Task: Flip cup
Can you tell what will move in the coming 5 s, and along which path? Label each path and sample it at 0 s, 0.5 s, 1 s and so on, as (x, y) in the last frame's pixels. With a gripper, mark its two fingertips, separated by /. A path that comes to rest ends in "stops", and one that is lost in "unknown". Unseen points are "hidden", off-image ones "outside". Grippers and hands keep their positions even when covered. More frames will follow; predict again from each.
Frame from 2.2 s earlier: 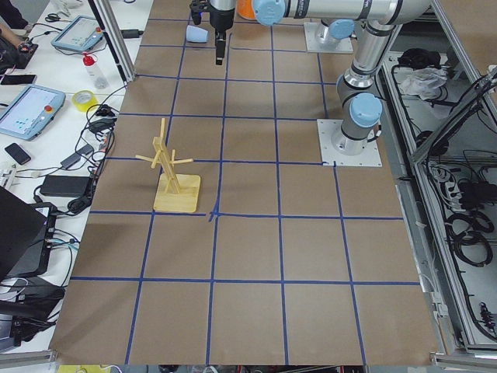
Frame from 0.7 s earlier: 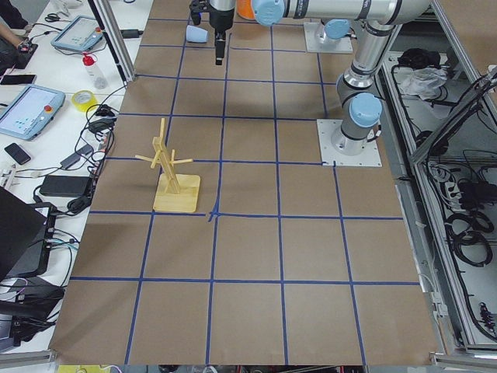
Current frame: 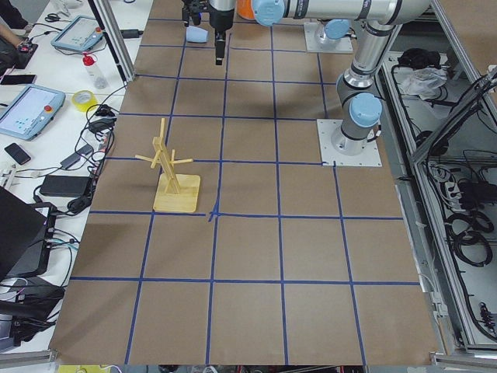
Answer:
light blue cup: (197, 34) (197, 34) (197, 34) (197, 35) (199, 32) (202, 29) (204, 34) (208, 48) (210, 58) (213, 68) (217, 77)
robot's right gripper: (188, 28)/(192, 19) (191, 39)/(195, 29) (191, 45)/(195, 36) (191, 45)/(194, 38) (194, 42)/(195, 39) (195, 38)/(197, 35) (198, 41)/(199, 37) (208, 57)/(207, 53) (215, 68)/(211, 65) (218, 81)/(213, 78) (219, 84)/(214, 83)

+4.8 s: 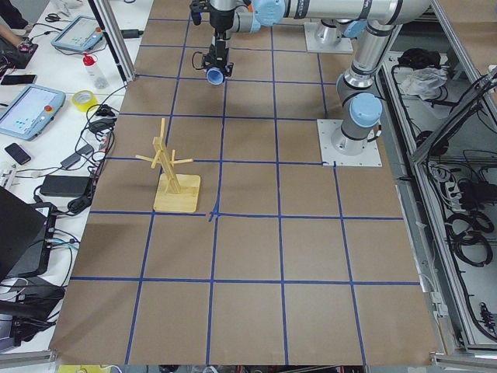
light blue cup: (215, 75) (221, 81) (222, 82) stops
robot's right gripper: (218, 83)/(213, 81) (224, 88)/(218, 87) (225, 91)/(220, 90) (225, 89)/(219, 88) (226, 91)/(220, 90) (226, 92)/(221, 91) (227, 93)/(221, 92) (227, 93)/(221, 92) (231, 93)/(218, 91) stops

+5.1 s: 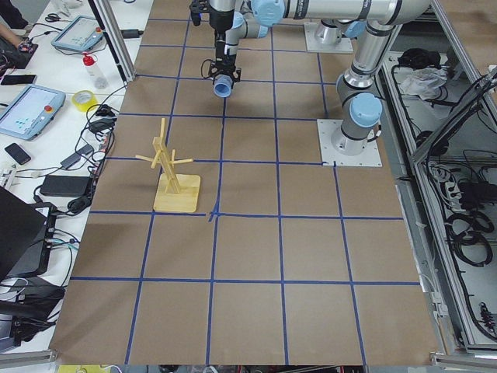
light blue cup: (223, 85) (223, 85) (223, 85) (223, 85) (223, 85) hidden hidden hidden hidden (217, 85) (203, 84)
robot's left gripper: (219, 66)/(218, 50) (219, 66)/(218, 50) (218, 67)/(218, 52) (219, 79)/(220, 63) (213, 95)/(213, 77) (212, 98)/(212, 79) (213, 96)/(213, 77) (218, 94)/(217, 75) (219, 88)/(218, 79) (216, 81)/(216, 78) (202, 69)/(202, 67)
robot's right gripper: (231, 90)/(216, 87) (230, 72)/(216, 68) (230, 43)/(215, 37) (230, 25)/(218, 16) (234, 18)/(227, 7) (238, 2)/outside outside stops

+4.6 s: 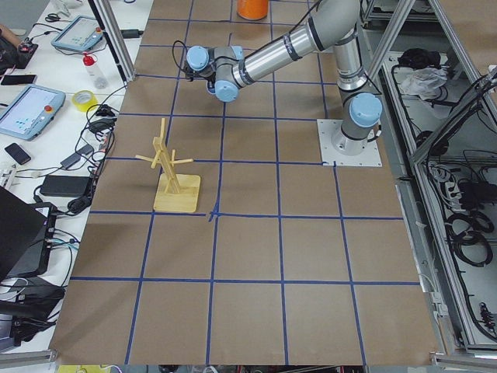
light blue cup: (217, 85) (201, 84) (189, 90) (184, 107) (179, 124) (181, 126) (184, 126) stops
robot's left gripper: (215, 80)/(215, 78) (200, 68)/(200, 67) (186, 81)/(186, 80) (176, 106)/(177, 105) (178, 117)/(178, 116) (182, 117)/(182, 116) (182, 117)/(182, 116) (178, 119)/(184, 108) (187, 105)/(193, 91) (211, 84)/(215, 68) (224, 71)/(228, 55)

